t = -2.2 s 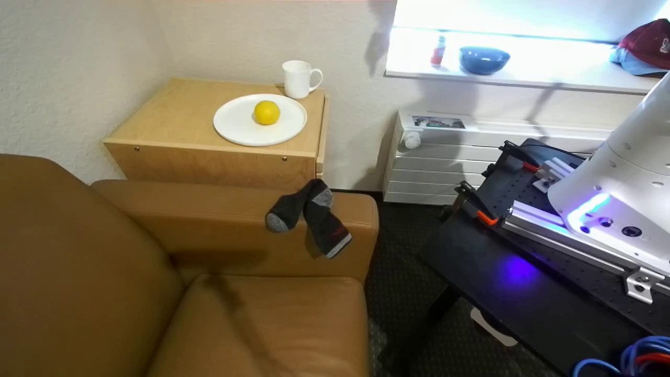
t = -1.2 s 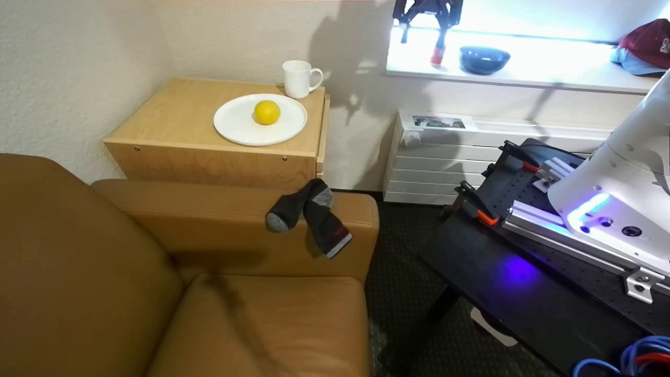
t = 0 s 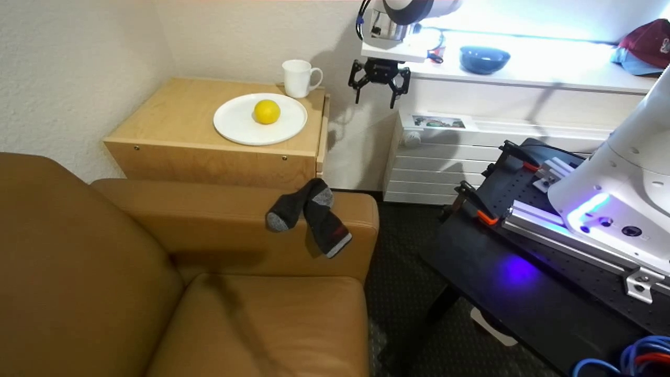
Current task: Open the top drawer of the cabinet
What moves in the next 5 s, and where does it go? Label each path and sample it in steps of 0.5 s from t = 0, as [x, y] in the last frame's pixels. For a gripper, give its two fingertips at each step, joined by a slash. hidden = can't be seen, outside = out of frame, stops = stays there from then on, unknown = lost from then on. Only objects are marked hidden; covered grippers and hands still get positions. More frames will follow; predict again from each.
gripper: [390, 107]/[359, 103] [372, 118]/[344, 112] [363, 124]/[336, 118] [352, 122]/[324, 116] [352, 129]/[324, 124] [349, 139]/[322, 134] stops

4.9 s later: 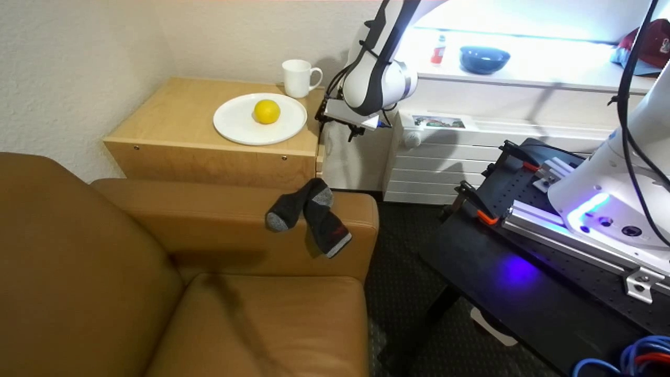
wooden top drawer: [281, 132] [281, 132] [281, 132] [281, 132] [281, 132] [289, 132] [304, 133] [318, 134] [334, 135] [350, 135] [365, 136]
gripper: [348, 140]/[322, 132] [349, 142]/[323, 133] [349, 142]/[324, 134] [349, 142]/[324, 134] [346, 142]/[321, 132] [347, 143]/[323, 134] [355, 139]/[329, 134] [380, 139]/[354, 135] [410, 143]/[384, 139] [422, 150]/[396, 144] [436, 166]/[409, 155]

